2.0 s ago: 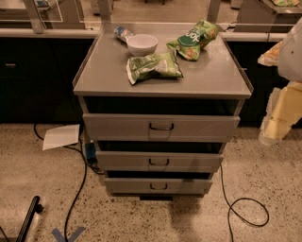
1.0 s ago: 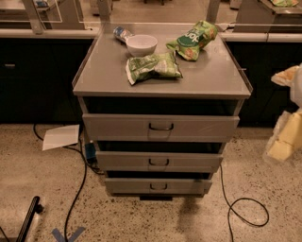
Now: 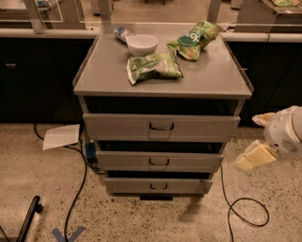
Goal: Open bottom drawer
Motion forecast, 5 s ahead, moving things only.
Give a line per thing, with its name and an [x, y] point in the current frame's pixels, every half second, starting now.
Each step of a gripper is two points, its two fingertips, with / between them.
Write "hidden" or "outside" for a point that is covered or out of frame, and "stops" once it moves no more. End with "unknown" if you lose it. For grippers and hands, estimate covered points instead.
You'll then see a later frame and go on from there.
robot gripper with yellow fingers: [253, 119]/[237, 167] [245, 131]/[236, 153] [241, 139]/[240, 142] [236, 143]/[236, 146] [225, 152]/[224, 156] [216, 153]/[216, 157] [213, 154]/[213, 158] [208, 162]/[208, 166] [199, 180]/[200, 184] [198, 184]/[199, 189] [198, 187]/[198, 191]

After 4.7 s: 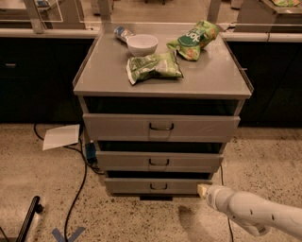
robot gripper with yellow fingers: [198, 186]/[198, 190] [198, 188]/[197, 192] [196, 191]/[196, 195] [195, 195]/[194, 199] [194, 198]/[193, 202] [195, 200]/[194, 203] [197, 200]/[196, 203] [200, 194]/[198, 196] [200, 195]/[198, 197] [198, 188]/[195, 190] [197, 183]/[194, 186]

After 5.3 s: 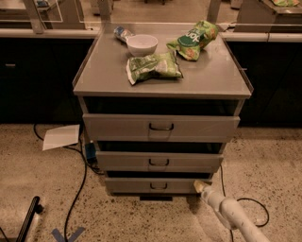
gray drawer with black handle: [159, 184] [159, 184] [159, 184] [159, 184] [159, 184] [159, 184] [159, 184] [158, 187] [158, 191] [158, 195] [158, 199]
robot gripper with yellow fingers: [197, 181]/[194, 183] [196, 179]/[193, 182] [196, 179]/[193, 181] [195, 176]/[193, 179] [193, 175]/[191, 177] [192, 173]/[190, 176] [192, 173]/[190, 176] [190, 175]/[189, 178] [190, 179]/[188, 181] [190, 183]/[188, 186] [192, 189]/[190, 191]

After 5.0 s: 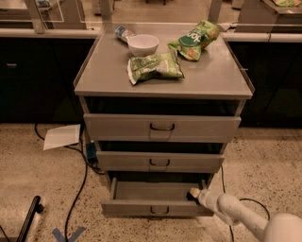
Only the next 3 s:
robot gripper with yellow fingers: [192, 189]/[190, 191] [198, 197]/[196, 200] [202, 198]/[200, 201] [204, 195]/[202, 198] [207, 193]/[204, 196] [207, 193]/[205, 196] [203, 190]/[201, 193]

